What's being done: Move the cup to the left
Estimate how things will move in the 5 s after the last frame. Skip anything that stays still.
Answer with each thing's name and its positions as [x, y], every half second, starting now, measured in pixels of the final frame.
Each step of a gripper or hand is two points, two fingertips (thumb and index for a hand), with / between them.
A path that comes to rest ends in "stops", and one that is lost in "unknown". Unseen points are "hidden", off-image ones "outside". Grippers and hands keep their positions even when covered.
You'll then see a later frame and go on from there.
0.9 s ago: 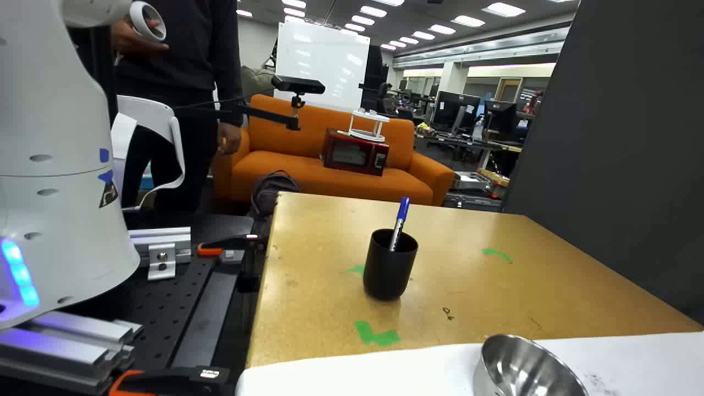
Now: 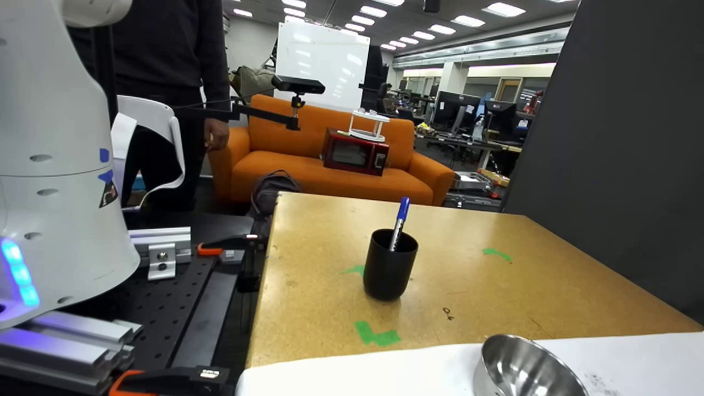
human hand on the right: [206, 144]/[209, 150] [204, 139]/[209, 145] [211, 135]/[218, 141] [213, 136]/[221, 142] stops
gripper: outside/[435, 9] [445, 75]/[430, 82] [411, 170]/[408, 156] [393, 208]/[400, 194] [382, 224]/[394, 211] [378, 227]/[390, 214] [384, 250]/[404, 232] [380, 261]/[402, 241] [371, 270]/[393, 250] [372, 279]/[385, 266] [383, 268]/[384, 267]

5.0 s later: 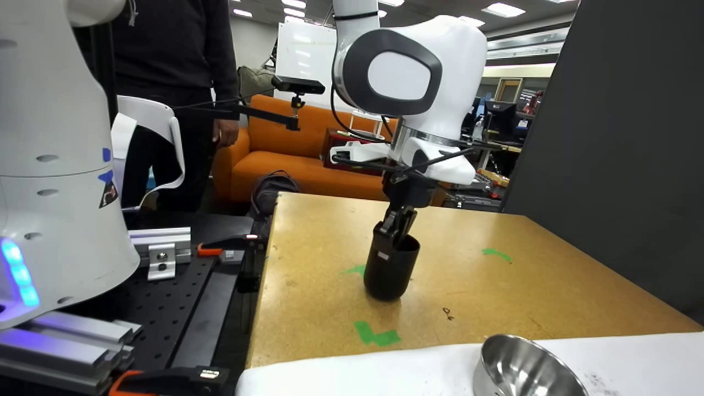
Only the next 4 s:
black cup: [391, 265] [375, 254] [353, 234] [346, 224] [338, 221] [332, 218] stops
gripper: [383, 268]/[384, 267] [371, 259]/[372, 257] [348, 236]/[349, 235] [346, 221]/[346, 220] [337, 218]/[336, 217] [339, 220]/[335, 214] [357, 223]/[345, 209] [396, 205]/[378, 192] [416, 191]/[398, 181]

